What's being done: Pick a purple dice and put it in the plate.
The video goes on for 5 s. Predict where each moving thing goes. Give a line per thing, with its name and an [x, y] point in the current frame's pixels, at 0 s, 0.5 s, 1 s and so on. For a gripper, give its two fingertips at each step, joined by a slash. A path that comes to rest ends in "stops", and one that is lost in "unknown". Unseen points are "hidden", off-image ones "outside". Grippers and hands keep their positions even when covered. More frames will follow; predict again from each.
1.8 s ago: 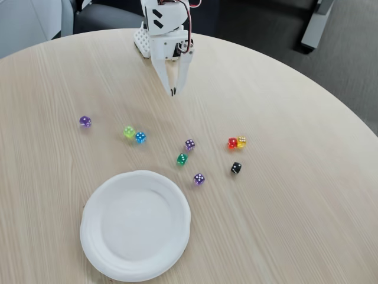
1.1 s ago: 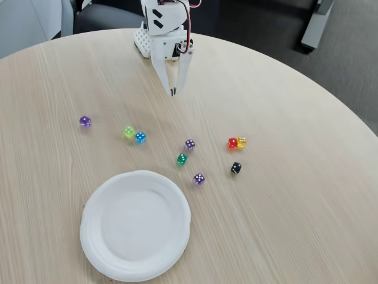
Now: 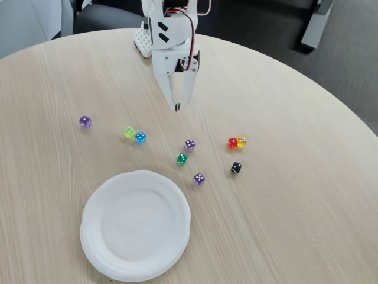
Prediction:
purple die: [190, 145] [190, 145] [190, 145] [190, 145] [190, 145] [193, 147] [193, 148] [195, 146] [204, 141] [207, 133] [208, 128]
gripper: [178, 105]/[178, 105] [179, 108]/[179, 108] [179, 101]/[179, 101] [181, 117]/[181, 117] [179, 116]/[179, 116] [185, 141]/[186, 141] [186, 145]/[193, 150] [192, 144]/[199, 149] [210, 138]/[217, 141] [206, 131]/[215, 136] [195, 110]/[205, 116]

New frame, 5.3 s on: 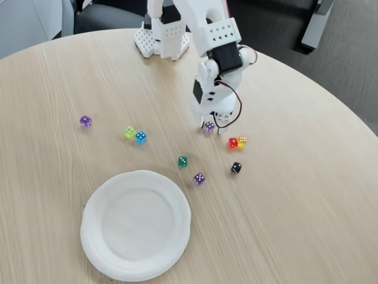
purple die: [209, 127] [198, 128] [188, 130] [166, 154] [144, 178] [157, 198] [166, 205] stops
gripper: [192, 105]/[202, 111] [193, 104]/[196, 106] [186, 110]/[189, 112] [175, 138]/[178, 140] [148, 175]/[150, 177] [150, 171]/[152, 173] [184, 95]/[184, 95] [177, 89]/[177, 89] [171, 90]/[171, 90] [174, 96]/[174, 96] [173, 94]/[175, 93]

